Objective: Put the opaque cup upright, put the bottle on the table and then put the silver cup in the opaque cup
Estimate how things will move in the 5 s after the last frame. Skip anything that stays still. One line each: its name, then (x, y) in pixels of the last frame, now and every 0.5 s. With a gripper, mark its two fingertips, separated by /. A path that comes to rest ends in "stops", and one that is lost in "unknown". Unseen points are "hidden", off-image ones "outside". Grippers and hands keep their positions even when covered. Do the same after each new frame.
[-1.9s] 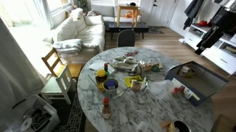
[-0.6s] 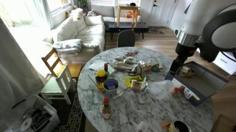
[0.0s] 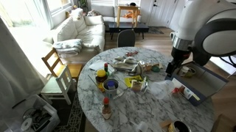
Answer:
translucent plastic cup: (162, 89) (162, 89) (162, 90) (161, 90) (161, 89) (163, 88) (152, 86) (142, 92) (145, 98) (147, 105) (147, 105)
gripper: (177, 67)/(169, 76) (169, 75)/(162, 85) (167, 80)/(161, 90) (164, 82)/(159, 88) (164, 81)/(163, 83) (169, 80)/(169, 81) (157, 77)/(156, 78) (143, 84)/(143, 84) (144, 95)/(144, 95) (147, 92)/(146, 95) (141, 77)/(140, 86)

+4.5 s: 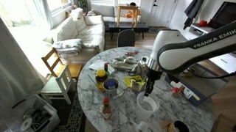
gripper: (147, 92)/(146, 96) (141, 78)/(141, 87) (130, 69)/(129, 79) (129, 69)/(128, 79) (122, 70)/(117, 78) (116, 74)/(110, 82) (115, 79)/(107, 86) (115, 81)/(107, 89) (114, 81)/(106, 87) (111, 81)/(107, 85) (110, 79)/(105, 83)

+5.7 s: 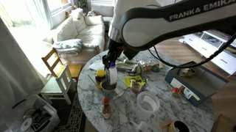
white bottle with blue cap: (111, 74) (120, 56) (123, 62) (125, 71) (125, 80) stops
gripper: (112, 64)/(108, 68) (122, 45)/(117, 48) (134, 53)/(130, 56) (130, 61)/(126, 64) (127, 72)/(123, 75) (124, 67)/(118, 73) (116, 66)/(106, 73) (114, 75)/(104, 80) (114, 76)/(103, 81) (118, 79)/(107, 84) (116, 83)/(110, 85)

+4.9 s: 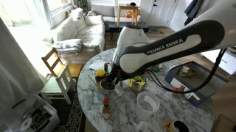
silver cup: (108, 88) (106, 88) (106, 88) (106, 87) (104, 80) (113, 71) (137, 77) (150, 89) (148, 100) (146, 105) (146, 106)
gripper: (116, 83)/(110, 85) (120, 83)/(108, 87) (117, 85)/(110, 88) (115, 85)/(114, 85) (111, 77)/(110, 77) (119, 64)/(119, 64) (149, 71)/(148, 71) (164, 81)/(163, 81) (159, 86)/(158, 86) (158, 84)/(150, 86) (162, 73)/(149, 76)

